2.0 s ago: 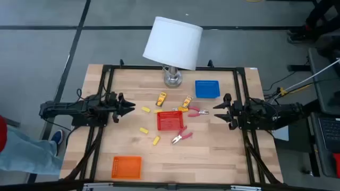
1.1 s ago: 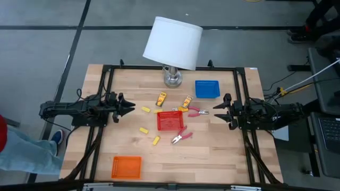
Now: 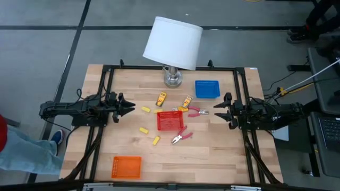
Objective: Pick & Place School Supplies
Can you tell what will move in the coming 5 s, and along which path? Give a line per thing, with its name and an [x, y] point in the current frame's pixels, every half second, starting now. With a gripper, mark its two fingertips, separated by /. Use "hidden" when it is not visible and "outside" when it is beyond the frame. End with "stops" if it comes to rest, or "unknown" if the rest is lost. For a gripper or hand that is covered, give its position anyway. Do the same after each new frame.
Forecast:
robot's left gripper: [136, 105]/[135, 108] [136, 105]/[135, 108] [135, 103]/[135, 106] [118, 79]/[116, 81] [102, 81]/[98, 85] [134, 70]/[132, 74] [142, 98]/[145, 101] [151, 105]/[159, 108] [157, 96]/[164, 101] [158, 97]/[165, 101] [157, 100]/[165, 103]
robot's right gripper: [215, 113]/[214, 106] [217, 96]/[216, 95] [219, 97]/[217, 97] [236, 88]/[231, 85] [258, 81]/[254, 74] [257, 78]/[252, 71] [250, 79]/[244, 74] stops

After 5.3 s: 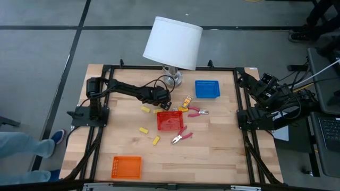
robot's left gripper: [157, 100]/[165, 103] [158, 100]/[164, 103] [160, 102]/[164, 105] [157, 99]/[161, 102] [151, 104]/[154, 108] [165, 115]/[167, 121] [168, 113]/[169, 119] [174, 106]/[177, 114] [182, 99]/[187, 106] [182, 101]/[189, 107] [180, 100]/[187, 104]
robot's right gripper: [250, 76]/[243, 73] [250, 77]/[243, 73] [251, 77]/[243, 74] [251, 77]/[244, 74] [250, 77]/[243, 74] [250, 77]/[243, 74] [243, 81]/[237, 77] [240, 82]/[234, 79] stops

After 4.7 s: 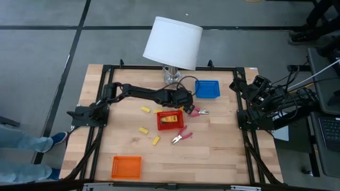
robot's left gripper: [181, 100]/[188, 105] [180, 102]/[187, 105] [167, 101]/[172, 108] [153, 105]/[159, 112] [135, 106]/[143, 112] [131, 114]/[138, 120] stops
robot's right gripper: [241, 83]/[234, 79] [239, 84]/[233, 80] [215, 103]/[211, 98] [191, 111]/[190, 103] [189, 115]/[184, 111] [190, 104]/[185, 100] [188, 102]/[183, 98] [189, 105]/[185, 101] stops

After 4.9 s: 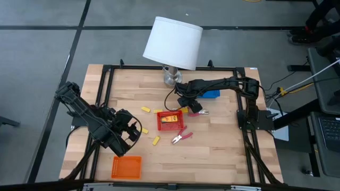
robot's right gripper: [190, 104]/[187, 99] [185, 105]/[183, 100] [174, 118]/[172, 112] [168, 121]/[167, 113] [181, 112]/[181, 103] [189, 114]/[187, 106] [183, 113]/[182, 105] [184, 114]/[184, 106] [185, 114]/[184, 106] [184, 111]/[184, 105] [184, 110]/[185, 105]

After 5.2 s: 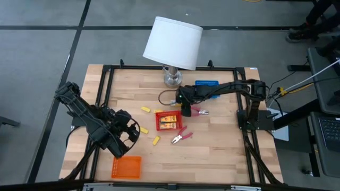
yellow cutter with silver tip: [178, 103] [170, 106] [169, 122] [169, 119] stops
pink-handled pliers: [198, 111] [198, 111] [198, 111] hidden hidden hidden hidden [202, 103] [209, 85] [211, 88] hidden
robot's right gripper: [182, 106]/[183, 101] [173, 111]/[174, 106] [173, 121]/[174, 114] [185, 122]/[187, 113] [196, 121]/[196, 113] [193, 120]/[193, 112] [192, 116]/[193, 115] [191, 101]/[192, 100] [201, 82]/[202, 81] [204, 86]/[205, 84] [198, 93]/[203, 86]

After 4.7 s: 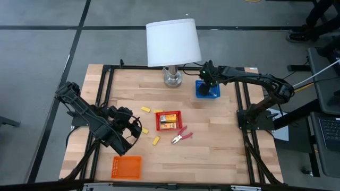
pink-handled pliers: [182, 136] [182, 136] [183, 135] [184, 134] [188, 131] [206, 115] [207, 98] [209, 89] stops
robot's left gripper: [132, 112]/[139, 117] [132, 112]/[139, 117] [132, 113]/[139, 119] [130, 117]/[136, 124] [129, 118]/[136, 125] [131, 116]/[138, 122] [133, 113]/[140, 120] [136, 114]/[143, 120] [136, 113]/[143, 119] [134, 114]/[140, 121] [135, 130]/[136, 138]
robot's right gripper: [202, 87]/[207, 83] [198, 107]/[200, 100] [192, 140]/[191, 132] [189, 141]/[188, 134] [194, 137]/[194, 135] [207, 120]/[207, 119] [212, 102]/[213, 101] [211, 96]/[212, 95] [213, 93]/[215, 90] [200, 103]/[202, 100] [198, 101]/[199, 99]

